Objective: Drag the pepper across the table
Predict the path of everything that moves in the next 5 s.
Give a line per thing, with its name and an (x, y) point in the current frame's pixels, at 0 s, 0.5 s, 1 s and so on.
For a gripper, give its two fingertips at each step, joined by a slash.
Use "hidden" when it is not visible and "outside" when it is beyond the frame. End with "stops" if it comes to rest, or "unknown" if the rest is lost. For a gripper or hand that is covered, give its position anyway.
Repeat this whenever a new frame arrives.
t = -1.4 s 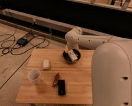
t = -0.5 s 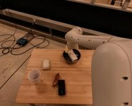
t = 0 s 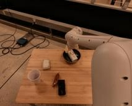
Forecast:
robot's right gripper: (66, 53)/(76, 49) (66, 53)/(76, 49) (66, 53)/(76, 49) (66, 56)/(77, 52) (62, 64)/(74, 60) (57, 75)/(69, 69) (53, 80)/(66, 74) (53, 79)/(65, 74) (53, 78)/(65, 73) (53, 78)/(64, 74) (52, 79)/(63, 74)

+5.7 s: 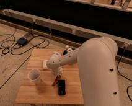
dried red pepper: (57, 80) (57, 80) (59, 79) (62, 76) (66, 73) (70, 71) (75, 70) (82, 71) (86, 73) (90, 74) (92, 75)
robot's right gripper: (56, 78)/(60, 77) (58, 77)/(58, 77) (59, 74)/(60, 74) (62, 71)/(63, 71) (66, 68)/(66, 68) (71, 66)/(72, 66) (76, 65)/(77, 65) (84, 66)/(85, 66) (89, 68)/(90, 68) (92, 70)/(94, 70) (90, 69)/(98, 71)

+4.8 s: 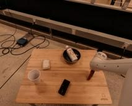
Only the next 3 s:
dried red pepper: (91, 74) (92, 75) (93, 75) stops

